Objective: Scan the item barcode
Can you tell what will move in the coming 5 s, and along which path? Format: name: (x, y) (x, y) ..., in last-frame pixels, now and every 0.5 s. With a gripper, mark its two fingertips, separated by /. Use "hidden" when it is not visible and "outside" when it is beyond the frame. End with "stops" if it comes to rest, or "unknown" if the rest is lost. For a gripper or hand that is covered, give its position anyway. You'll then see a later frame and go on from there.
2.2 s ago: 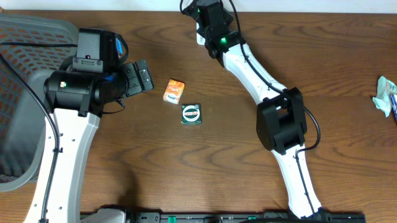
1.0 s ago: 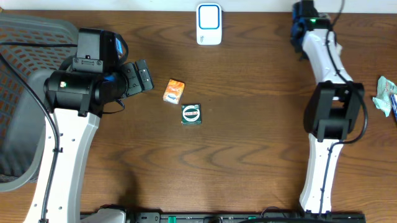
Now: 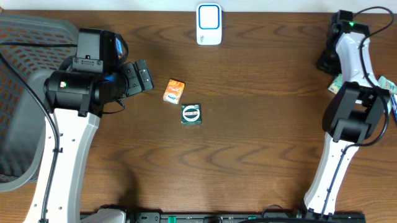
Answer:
teal tissue pack: (341, 85) (341, 85) hidden hidden (342, 75) (344, 75) (370, 90) (379, 93) stops
crinkled pale green packet: (386, 95) (386, 95) (386, 95) (386, 95) (386, 95) (386, 95) hidden (391, 104) stops
robot's right gripper: (333, 75)/(333, 75) (318, 81)/(318, 81) (347, 96)/(347, 96) (345, 92)/(345, 92) (318, 68)/(318, 68) (330, 69)/(330, 69) (362, 90)/(362, 90) (363, 80)/(371, 84) (301, 48)/(315, 55) (224, 49)/(243, 52) (183, 66)/(201, 70)

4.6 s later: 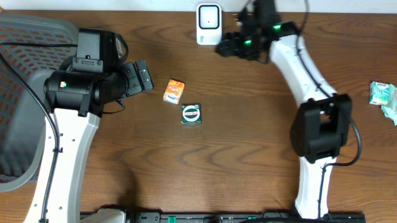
orange tissue pack: (174, 91) (174, 91) (174, 91) (174, 92) (180, 94) (197, 95) (197, 95) (197, 101) (201, 106) (210, 108) (212, 109)
robot's right gripper: (212, 50)/(230, 53) (178, 68)/(196, 72) (164, 67)/(178, 67) (164, 75)/(178, 74) (180, 86)/(192, 84) (215, 80)/(228, 78) (189, 81)/(204, 72) (195, 95)/(203, 88) (204, 103)/(210, 100) (214, 99)/(227, 91) (210, 110)/(221, 101)

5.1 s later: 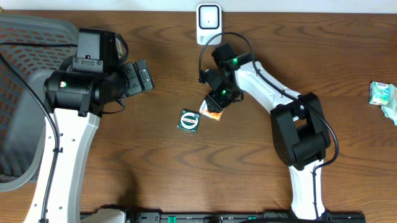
orange tissue pack: (212, 110) (211, 108) (211, 102) (214, 85) (212, 78) (212, 76) (212, 76) (211, 76) (205, 81) (209, 74) (212, 20)
robot's right gripper: (210, 110)/(219, 102) (212, 105)/(212, 105) (213, 98)/(213, 98) (213, 77)/(213, 77) (213, 73)/(213, 73) (213, 73)/(213, 73) (213, 73)/(213, 73) (212, 73)/(212, 73) (206, 78)/(206, 78) (219, 72)/(219, 72) (221, 18)/(221, 18)

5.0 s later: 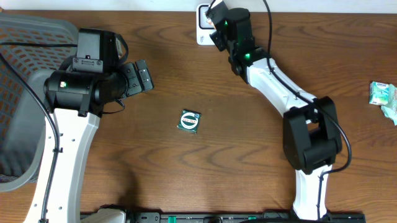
orange tissue pack: (212, 20) hidden hidden hidden hidden hidden (377, 72) (374, 73) stops
robot's right gripper: (221, 18)/(221, 18) (217, 0)/(217, 0) outside (216, 8)/(216, 8) (237, 3)/(237, 3) (324, 19)/(324, 19) (383, 59)/(384, 59) (347, 53)/(375, 62) (279, 56)/(297, 65) (217, 85)/(237, 88) (193, 103)/(220, 106)

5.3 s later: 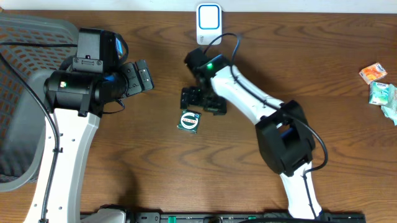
dark green box with round white label: (189, 121) (189, 121) (190, 121) (197, 122) (203, 122) (204, 121) (203, 122) (208, 121) (216, 114) (224, 106) (238, 97)
robot's right gripper: (185, 109)/(212, 114) (178, 112)/(206, 118) (180, 117)/(206, 123) (188, 117)/(208, 120) (209, 106)/(229, 112) (193, 117)/(216, 113) (193, 130)/(211, 120) (196, 131)/(212, 123) (212, 118)/(227, 112) (217, 110)/(231, 96) (230, 102)/(250, 93)

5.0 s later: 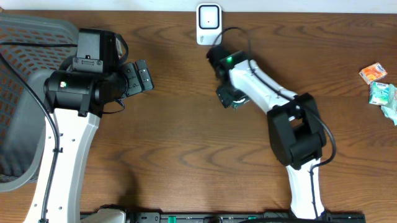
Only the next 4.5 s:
robot's right gripper: (230, 102)/(250, 93) (225, 92)/(250, 102) (231, 92)/(252, 109) (230, 88)/(249, 107) (232, 91)/(250, 109) (233, 97)/(247, 108) (231, 95)/(248, 102) (225, 84)/(247, 88) (230, 97)/(251, 105) (230, 96)/(251, 105)

